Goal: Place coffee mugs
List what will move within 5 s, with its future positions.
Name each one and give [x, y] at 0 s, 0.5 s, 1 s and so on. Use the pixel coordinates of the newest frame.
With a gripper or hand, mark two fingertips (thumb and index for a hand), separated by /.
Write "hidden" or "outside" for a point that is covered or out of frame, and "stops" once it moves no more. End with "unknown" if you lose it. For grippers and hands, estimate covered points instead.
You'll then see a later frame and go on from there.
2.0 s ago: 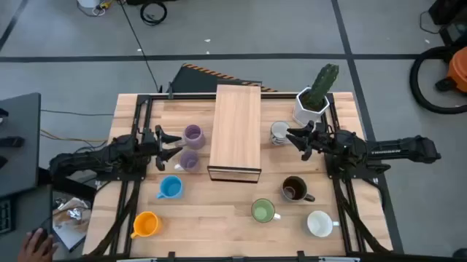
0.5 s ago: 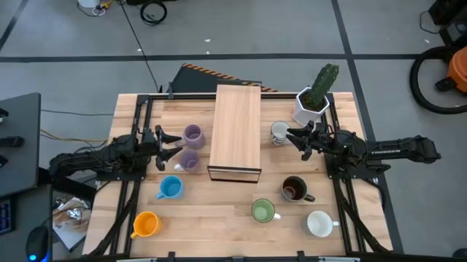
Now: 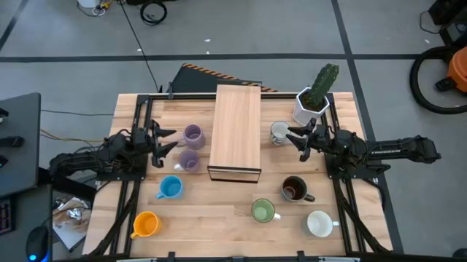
robot's left gripper: [177, 132]/[178, 142] [178, 131]/[178, 141] [178, 132]/[179, 139] [179, 132]/[183, 138] [177, 132]/[181, 138] [179, 139]/[183, 145] [180, 136]/[184, 145] [183, 137]/[186, 144] [183, 140]/[184, 142] [184, 138]/[185, 141] [187, 133]/[188, 135]
robot's right gripper: [285, 135]/[287, 128] [287, 131]/[289, 126] [284, 132]/[285, 126] [275, 124]/[277, 117] [267, 133]/[268, 124] [267, 137]/[268, 128] stops

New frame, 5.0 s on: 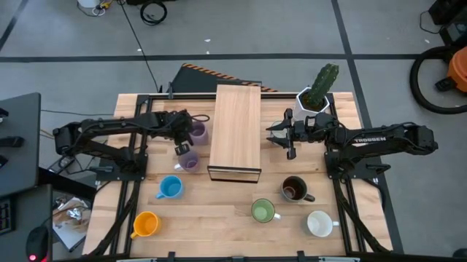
ribbed purple mug: [196, 134] [198, 109] [209, 94] [220, 91] [221, 89] stops
hand on the left: outside outside outside [178, 257]/[180, 247] [174, 253]/[178, 240] [177, 250]/[182, 235] [178, 248]/[184, 231] [177, 248]/[183, 230] [178, 249]/[184, 233] [187, 255]/[194, 242] [195, 260]/[204, 251]
robot's left gripper: [187, 133]/[188, 135] [187, 110]/[188, 112] [199, 93]/[199, 95] [209, 87]/[209, 90] [212, 85]/[212, 88] [213, 83]/[213, 86] [215, 79]/[215, 84] [214, 79]/[214, 84] [212, 76]/[213, 85] [216, 80]/[215, 90] [229, 83]/[227, 93]

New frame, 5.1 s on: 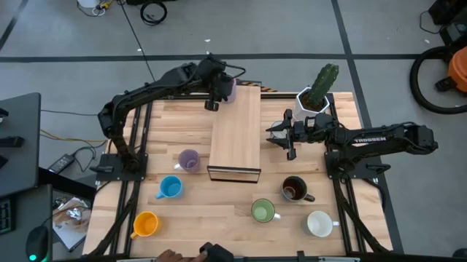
robot's left gripper: [229, 82]/[227, 92] [228, 81]/[226, 90] [228, 81]/[227, 89] [228, 80]/[227, 89] [216, 91]/[217, 100] [211, 107]/[213, 116] [205, 120]/[207, 128] [198, 122]/[201, 130] [190, 121]/[193, 129] [190, 125]/[192, 134] [191, 130]/[193, 138]
robot's right gripper: [266, 139]/[265, 130] [266, 139]/[265, 130] [266, 139]/[265, 130] [266, 139]/[265, 131] [266, 139]/[265, 130] [264, 131]/[265, 123] [275, 130]/[278, 124] [292, 142]/[296, 137] [290, 141]/[294, 136] [287, 142]/[290, 137] [286, 139]/[287, 137]

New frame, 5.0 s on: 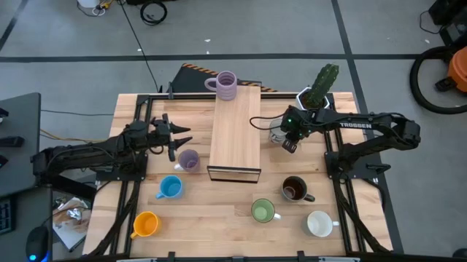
white patterned mug: [280, 132] [281, 132] [282, 124] [281, 110] [272, 98] [258, 89] [254, 86] stops
hand on the right: outside outside outside outside outside outside [308, 258]/[309, 247] [304, 255]/[306, 241] [304, 254]/[305, 239] [304, 253]/[305, 237] [312, 257]/[314, 243]
robot's right gripper: [286, 139]/[287, 137] [287, 139]/[289, 137] [290, 133]/[291, 130] [291, 117]/[292, 114] [280, 99]/[281, 97] [267, 94]/[267, 91] [262, 91]/[263, 88] [261, 90]/[262, 88] [262, 90]/[262, 87] [262, 91]/[263, 85] [268, 87]/[270, 78]

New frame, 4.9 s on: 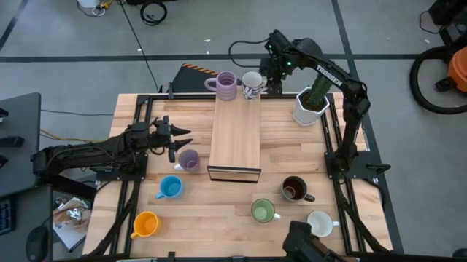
smooth purple mug: [188, 161] [188, 161] [188, 161] [188, 161] [188, 161] [188, 161] [188, 161] [188, 161] [190, 158] [192, 154] [192, 151]
robot's left gripper: [191, 132]/[193, 139] [187, 134]/[189, 141] [180, 150]/[182, 157] [173, 163]/[176, 169] [173, 168]/[176, 174] [174, 162]/[176, 169] [176, 160]/[179, 168] [178, 162]/[181, 169] [179, 162]/[183, 169] [183, 159]/[184, 162] [184, 153]/[184, 156]
robot's right gripper: [266, 89]/[267, 81] [274, 84]/[277, 75] [273, 99]/[276, 88] [266, 116]/[268, 105] [264, 131]/[265, 120] [264, 143]/[264, 132] stops

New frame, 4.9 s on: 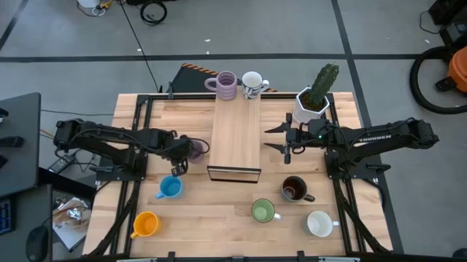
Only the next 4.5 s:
smooth purple mug: [193, 151] [188, 147] [191, 142] [188, 136] [197, 120] [213, 108] [223, 101] [223, 104] stops
robot's left gripper: [183, 155]/[184, 157] [178, 147]/[179, 150] [180, 142]/[180, 145] [178, 137]/[178, 140] [185, 121]/[185, 124] [206, 105]/[206, 108] [214, 101]/[214, 104] [214, 105]/[213, 107] stops

